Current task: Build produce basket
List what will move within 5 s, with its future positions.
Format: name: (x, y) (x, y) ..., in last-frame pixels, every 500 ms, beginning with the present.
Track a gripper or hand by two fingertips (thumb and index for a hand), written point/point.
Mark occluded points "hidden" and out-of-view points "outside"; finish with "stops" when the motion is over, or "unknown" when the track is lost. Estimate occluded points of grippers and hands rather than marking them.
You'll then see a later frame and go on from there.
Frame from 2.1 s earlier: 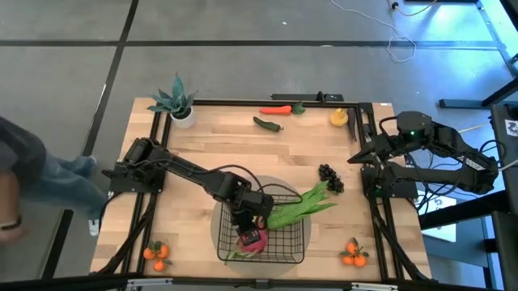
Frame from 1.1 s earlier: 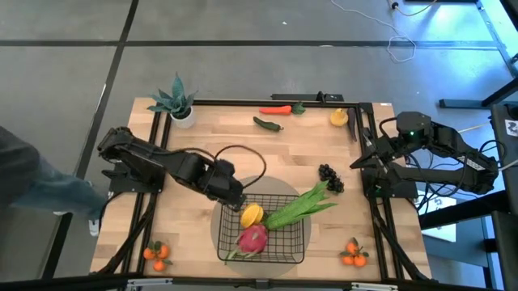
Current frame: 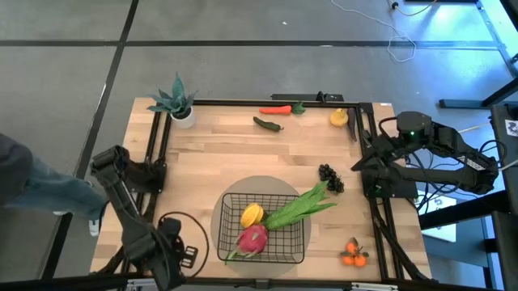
human hand: outside (79, 152)/(83, 158) (32, 149)/(26, 143) (24, 142)/(18, 137) (9, 220)/(4, 226) outside outside outside outside outside outside
robot's left gripper: (169, 251)/(174, 252) (159, 248)/(164, 250) (156, 251)/(161, 252) (154, 248)/(159, 249) (157, 248)/(161, 250) (159, 247)/(160, 247) (171, 246)/(171, 246) (206, 238)/(206, 238) (230, 219)/(230, 219) (242, 219)/(242, 219) (238, 217)/(238, 217)

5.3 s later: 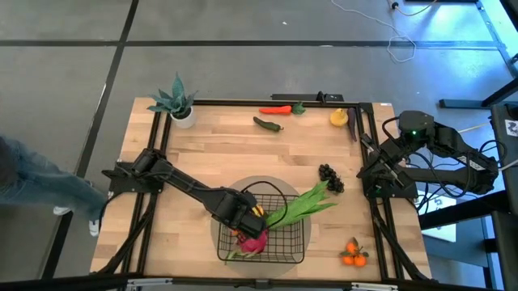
robot's left gripper: (237, 215)/(237, 216) (237, 215)/(240, 219) (244, 195)/(248, 199) (245, 172)/(249, 176) (237, 153)/(240, 156) (227, 131)/(231, 134) (225, 129)/(229, 133) (228, 131)/(231, 135) (228, 131)/(231, 134) (227, 126)/(230, 130) (226, 124)/(230, 128)
robot's right gripper: (357, 178)/(357, 177) (357, 177)/(357, 177) (346, 161)/(346, 161) (333, 154)/(333, 154) (326, 146)/(326, 146) (339, 166)/(339, 166) (336, 169)/(341, 166) (331, 167)/(336, 165) (336, 126)/(341, 126) (339, 111)/(344, 111) (336, 110)/(342, 110)

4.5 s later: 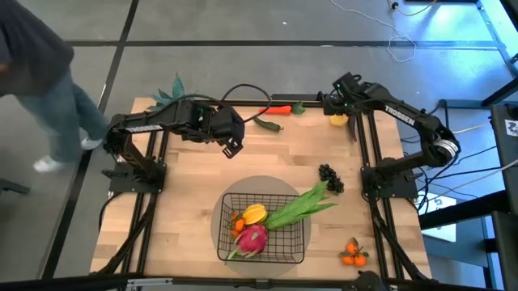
yellow pear: (339, 117) (339, 117) (339, 117) (339, 117) (339, 117) (339, 118) (339, 118) (339, 118) (339, 118) (333, 114) (318, 108)
human hand: outside outside outside (5, 162)/(1, 170) (59, 153)/(57, 161) outside outside outside outside outside outside
robot's right gripper: (339, 111)/(344, 111) (336, 110)/(342, 110) (338, 109)/(343, 109) (339, 110)/(344, 110) (340, 111)/(343, 111) (342, 110)/(342, 110) (340, 111)/(342, 111) (339, 112)/(342, 112) (341, 112)/(341, 112) (337, 110)/(337, 110) (324, 102)/(324, 102)

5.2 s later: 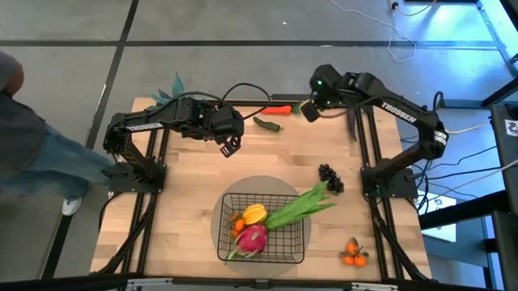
yellow pear: (309, 105) (300, 145) (292, 184) (287, 212) (287, 222) (287, 232) (287, 238) stops
robot's left gripper: (225, 125)/(228, 130) (226, 124)/(229, 128) (229, 137)/(232, 142) (236, 161)/(238, 166) (237, 179)/(238, 184) (237, 179)/(238, 185) (237, 193)/(237, 199) (241, 203)/(240, 209) stops
robot's right gripper: (315, 102)/(315, 102) (299, 125)/(299, 125) (297, 171)/(297, 171) (296, 217)/(296, 217) (287, 231)/(287, 231) (289, 233)/(289, 233) (290, 232)/(290, 232) (290, 235)/(290, 235) (290, 237)/(290, 237) (292, 242)/(291, 237) (295, 238)/(294, 234)

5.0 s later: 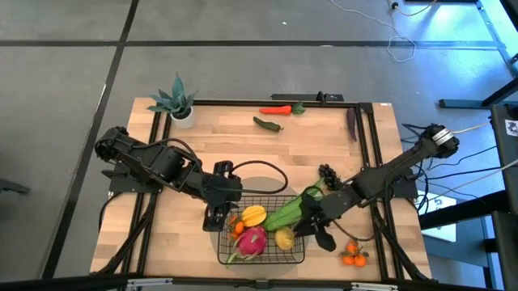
dark grape bunch: (331, 179) (331, 179) (331, 179) (331, 179) (331, 179) (331, 179) (330, 179) (326, 164) (312, 144) (291, 147) (265, 180)
robot's left gripper: (241, 201)/(240, 207) (241, 191)/(241, 197) (245, 168)/(246, 173) (248, 150)/(249, 155) (252, 153)/(253, 158) (252, 153)/(253, 158) (252, 153)/(253, 158) (252, 153)/(253, 158) (252, 154)/(253, 159) (252, 159)/(252, 164) (231, 158)/(232, 163)
robot's right gripper: (296, 237)/(294, 233) (299, 200)/(298, 195) (320, 165)/(323, 162) (342, 174)/(346, 172) (332, 175)/(335, 173) (331, 174)/(334, 173) (330, 176)/(333, 175) (330, 166)/(330, 166) (326, 136)/(326, 136) (297, 140)/(297, 140) (270, 174)/(270, 174)

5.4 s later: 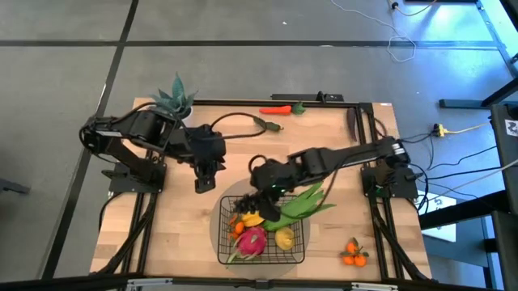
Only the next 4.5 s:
dark grape bunch: (247, 205) (248, 214) (249, 216) stops
robot's left gripper: (226, 163)/(226, 168) (223, 174)/(223, 179) (223, 175)/(223, 181) (223, 175)/(223, 181) (222, 175)/(222, 181) (221, 172)/(221, 177) (222, 171)/(222, 177) (225, 171)/(225, 177) (228, 167)/(229, 173) (230, 159)/(231, 165)
robot's right gripper: (256, 197)/(256, 197) (252, 208)/(252, 208) (251, 208)/(251, 208) (251, 215)/(252, 210) (259, 201)/(260, 195) (283, 181)/(284, 175) (328, 199)/(329, 194) (367, 245)/(368, 240) (361, 252)/(361, 247) (358, 249)/(358, 245)

